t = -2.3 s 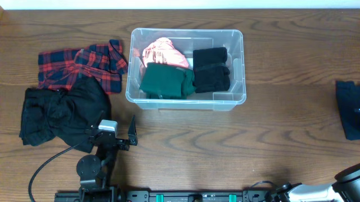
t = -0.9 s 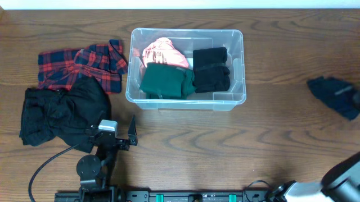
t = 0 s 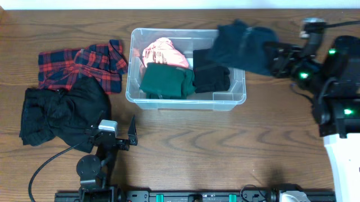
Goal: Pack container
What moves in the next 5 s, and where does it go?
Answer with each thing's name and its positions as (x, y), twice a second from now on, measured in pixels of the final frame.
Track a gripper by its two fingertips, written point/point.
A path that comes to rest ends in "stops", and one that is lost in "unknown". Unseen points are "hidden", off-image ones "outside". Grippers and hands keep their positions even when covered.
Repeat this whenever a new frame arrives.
folded navy garment: (243, 48) (216, 79) (200, 84) (202, 88) (207, 90) (208, 92) stops
robot's left gripper: (103, 112)/(133, 116) (103, 112)/(133, 116) (103, 112)/(133, 116) (103, 112)/(133, 116) (103, 112)/(133, 116) (103, 112)/(133, 116) (103, 112)/(133, 116) (103, 112)/(133, 116) (103, 112)/(133, 116) (103, 112)/(133, 116) (88, 113)/(120, 113)
robot's right gripper: (265, 45)/(265, 45) (231, 70)/(231, 70) (211, 74)/(211, 74) (213, 77)/(225, 78) (223, 68)/(229, 68) (221, 88)/(221, 88) (217, 96)/(217, 96) (217, 92)/(218, 91) (249, 33)/(281, 33) (299, 30)/(330, 41) (300, 30)/(331, 41)

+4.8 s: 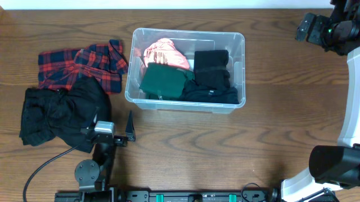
large black garment: (65, 114) (65, 114) (65, 114) (65, 114) (65, 115) (64, 115) (65, 99) (72, 67) (116, 49) (144, 49) (142, 60)
robot's left gripper: (97, 108)/(128, 111) (84, 104)/(117, 104) (93, 97)/(121, 95) (91, 110)/(117, 105) (84, 115)/(110, 111) (94, 112)/(95, 112) (74, 91)/(75, 91) (62, 62)/(63, 61) (124, 39)/(125, 39) (143, 41)/(144, 41) (135, 56)/(135, 56)

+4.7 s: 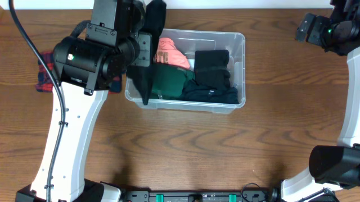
large black garment: (144, 52) (141, 66) (144, 67) (168, 71) (188, 74) (195, 77) (195, 77) (195, 76) stops
robot's left gripper: (137, 46)/(138, 46) (133, 61)/(134, 61) (138, 60)/(138, 60) (169, 47)/(169, 47) (187, 47)/(209, 53) (198, 48)/(222, 55) (182, 67)/(195, 71) (190, 77)/(202, 80) (185, 68)/(201, 73) (105, 47)/(138, 48) (70, 59)/(100, 54)

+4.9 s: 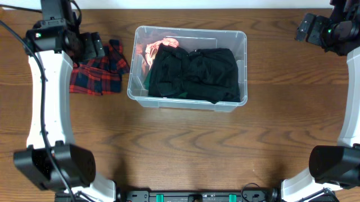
red plaid shirt: (83, 68) (83, 68) (83, 68) (83, 68) (84, 68) (87, 67) (92, 62) (93, 48) (116, 39) (141, 41) (195, 44)
robot's left gripper: (66, 57)/(97, 51) (80, 66)/(107, 61) (40, 80)/(57, 60) (42, 103)/(48, 80) (53, 94)/(58, 73) (55, 80)/(57, 73) (60, 67)/(61, 67) (68, 23)/(68, 22) (99, 4)/(99, 4) outside outside

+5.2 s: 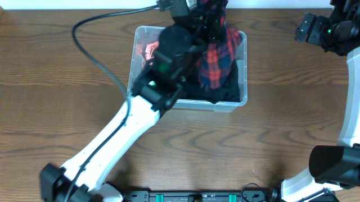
red plaid shirt: (217, 45) (226, 41) (236, 37) (227, 48) (218, 58) (207, 59) (188, 57) (188, 57) (188, 57) (188, 57) (188, 54)
robot's left gripper: outside outside outside (232, 11)/(232, 11) (217, 25)/(219, 25) (209, 21)/(220, 19) (182, 43)/(194, 48) (178, 69)/(186, 77) (185, 80)/(193, 92) (183, 76)/(196, 94) (192, 74)/(193, 75)

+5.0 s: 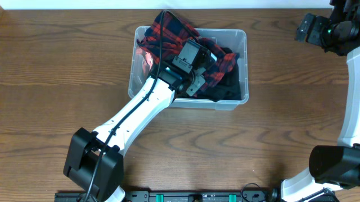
red plaid shirt: (188, 54) (190, 48) (196, 48) (197, 50) (196, 48) (195, 54) (195, 57) stops
robot's left gripper: (192, 74)/(193, 75) (196, 58)/(198, 59) (205, 61)/(207, 62) (203, 62)/(204, 62) (201, 56)/(211, 56) (194, 53)/(221, 53) (177, 36)/(211, 44) (175, 41)/(204, 43) (178, 56)/(204, 54) (178, 58)/(204, 55) (167, 50)/(199, 48)

